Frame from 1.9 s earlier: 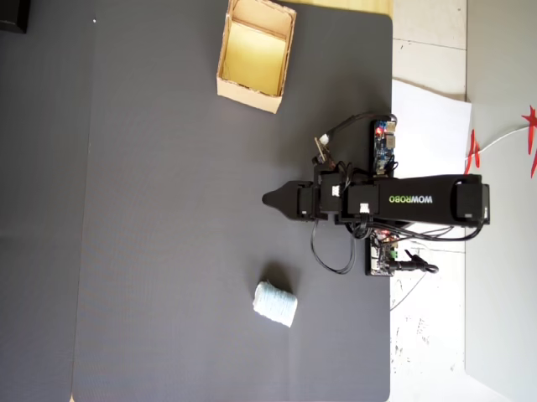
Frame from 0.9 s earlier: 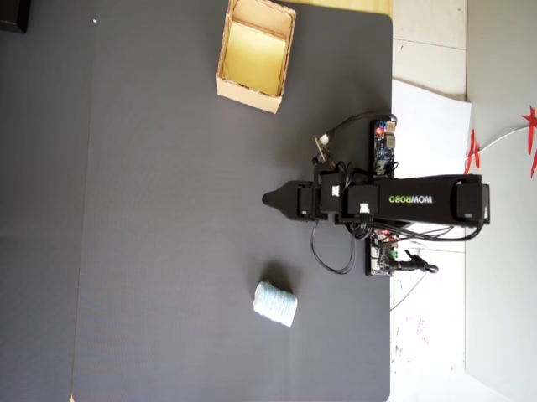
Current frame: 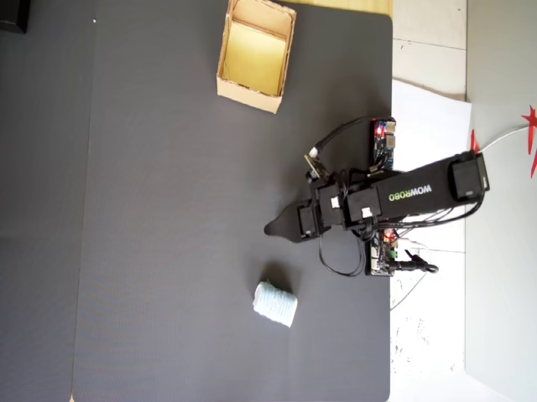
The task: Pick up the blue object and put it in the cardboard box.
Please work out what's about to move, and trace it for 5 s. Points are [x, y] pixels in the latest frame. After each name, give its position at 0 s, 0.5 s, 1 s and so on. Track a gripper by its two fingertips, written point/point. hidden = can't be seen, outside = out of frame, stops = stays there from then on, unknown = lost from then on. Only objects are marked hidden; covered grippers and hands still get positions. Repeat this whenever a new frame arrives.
light blue thread spool: [275, 304] [275, 304] [275, 304] [275, 304] [275, 304] [275, 305] [274, 308] [274, 309] [272, 301] [268, 284] [255, 258]
black robot gripper: [265, 230]/[268, 230] [270, 249]/[274, 247] [274, 262]/[280, 258] [272, 272]/[284, 266] [270, 290]/[283, 282] [270, 306]/[282, 294] [266, 317]/[279, 303] [264, 321]/[277, 307] [263, 312]/[276, 301] [259, 290]/[271, 285] [245, 257]/[258, 259]

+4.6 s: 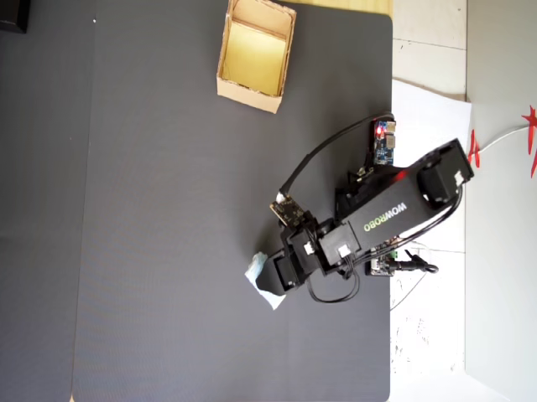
light blue thread spool: [267, 281] [252, 253] [242, 187] [233, 122] [245, 73] [253, 60] [248, 52] [244, 49] stops
black robot gripper: [258, 286]/[270, 281] [242, 250]/[255, 254] [235, 179]/[246, 191] [229, 107]/[238, 127] [244, 54]/[250, 80] [253, 40]/[257, 67] [254, 30]/[258, 63] [249, 42]/[254, 75] [238, 88]/[247, 113] [245, 154]/[256, 169] [260, 182]/[264, 186]

